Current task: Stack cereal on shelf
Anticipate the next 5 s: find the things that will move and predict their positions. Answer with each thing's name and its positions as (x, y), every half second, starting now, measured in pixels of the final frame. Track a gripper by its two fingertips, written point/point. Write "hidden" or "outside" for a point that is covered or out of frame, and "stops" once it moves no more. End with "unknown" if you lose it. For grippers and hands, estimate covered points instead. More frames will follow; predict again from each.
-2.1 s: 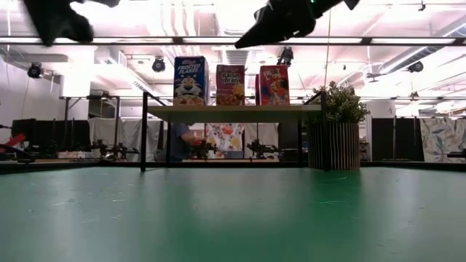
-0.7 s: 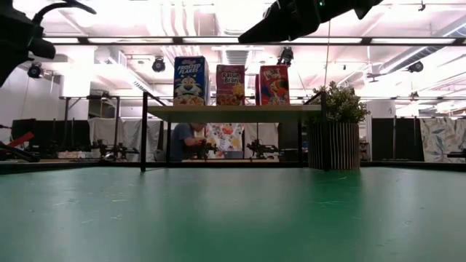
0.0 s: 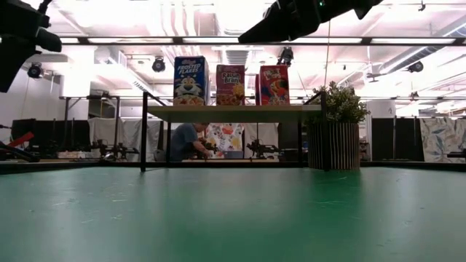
red Froot Loops box: hidden hidden (0, 135) (55, 87) (172, 43) (222, 48) (247, 63) (250, 69) (249, 74) stops
robot's left gripper: outside outside outside (41, 64)/(15, 61) (167, 13)/(156, 7) (227, 28)/(224, 26) (240, 43)/(241, 42) (243, 48)/(244, 48) (241, 54)/(244, 53) stops
robot's right gripper: (239, 39)/(239, 39) (239, 39)/(239, 39) (239, 39)/(239, 39) (265, 29)/(265, 29) (287, 42)/(287, 42) (307, 25)/(307, 25) (308, 24)/(308, 24) (308, 24)/(308, 24) (311, 29)/(311, 29) (310, 29)/(310, 29) (297, 46)/(297, 46)

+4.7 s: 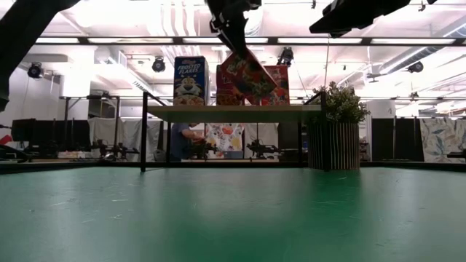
red Froot Loops box: (249, 76) (250, 76) (252, 76) (255, 76) (258, 77) (259, 77) (259, 78) (258, 79) (257, 80) stops
robot's left gripper: (241, 57)/(244, 56) (241, 58)/(244, 57) (243, 57)/(246, 56) (247, 55)/(250, 54) (251, 59)/(253, 58) (251, 59)/(254, 58) (254, 57)/(258, 56) (256, 55)/(260, 54) (256, 55)/(259, 55) (253, 36)/(255, 36) outside
robot's right gripper: (310, 29)/(310, 29) (283, 54)/(283, 54) (260, 68)/(260, 68) (260, 71)/(260, 71) (261, 72)/(261, 72) (261, 72)/(261, 72) (261, 72)/(261, 72) (261, 72)/(261, 72) (262, 73)/(262, 73) (262, 75)/(262, 75) (266, 69)/(266, 69)

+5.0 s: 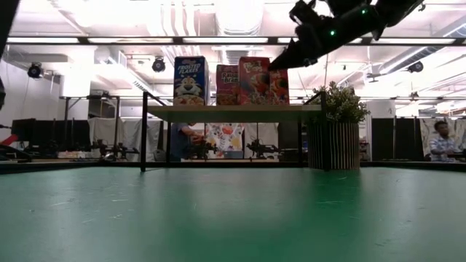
red Froot Loops box: (254, 82) (254, 82) (254, 82) (254, 82) (254, 82) (254, 82) (254, 81) (255, 79) (263, 72) (278, 80) (276, 82)
robot's left gripper: outside outside (185, 1)/outside stops
robot's right gripper: (266, 69)/(266, 69) (265, 50)/(265, 50) (253, 34)/(253, 34) (250, 48)/(249, 50) (253, 56)/(250, 61) (252, 65)/(249, 69) (252, 64)/(250, 68) (252, 61)/(251, 65) (260, 48)/(258, 53) (273, 63)/(272, 68) (273, 65)/(272, 69)

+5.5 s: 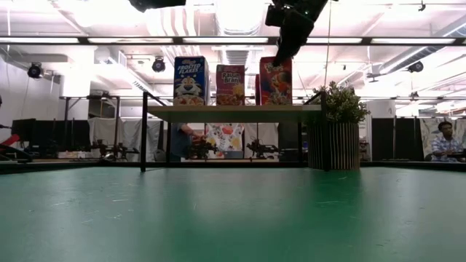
robot's right gripper: (273, 65)/(272, 69) (273, 65)/(272, 69) (273, 65)/(272, 69) (275, 59)/(274, 64) (278, 9)/(276, 17) (267, 22)/(267, 23) (257, 62)/(257, 62) (258, 68)/(258, 68) (258, 73)/(258, 73) stops

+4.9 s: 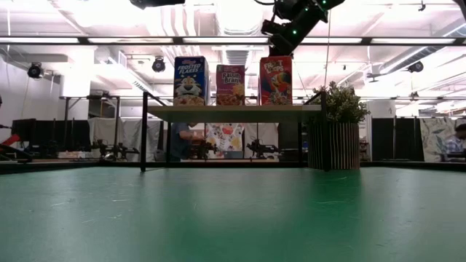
robot's left gripper: outside outside (184, 10)/(182, 1) (181, 3)/outside outside outside outside outside outside outside outside
robot's right gripper: (260, 73)/(260, 73) (261, 57)/(261, 57) (263, 11)/(263, 11) outside outside outside outside outside outside outside (307, 48)/(303, 55)

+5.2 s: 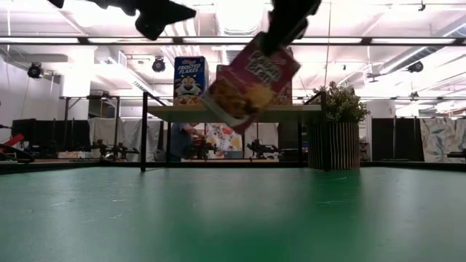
purple Raisin Bran box: (250, 82) (230, 78) (225, 75) (224, 71) (220, 45) (213, 23) (212, 16) (212, 11) (212, 7) (218, 19) (226, 44)
robot's left gripper: (192, 9)/outside (206, 53)/(202, 37) (211, 81)/(208, 68) (211, 81)/(209, 76) (212, 54)/(209, 47) (202, 33)/(199, 25) (203, 25)/(200, 15) (203, 23)/(200, 14) (197, 19)/(192, 5) (172, 11)/outside (168, 19)/(165, 7)
robot's right gripper: (268, 54)/(268, 60) (244, 50)/(245, 56) (241, 48)/(242, 54) (242, 47)/(242, 54) outside/(238, 9) outside outside outside outside (226, 6)/(226, 10) (237, 34)/(237, 36)

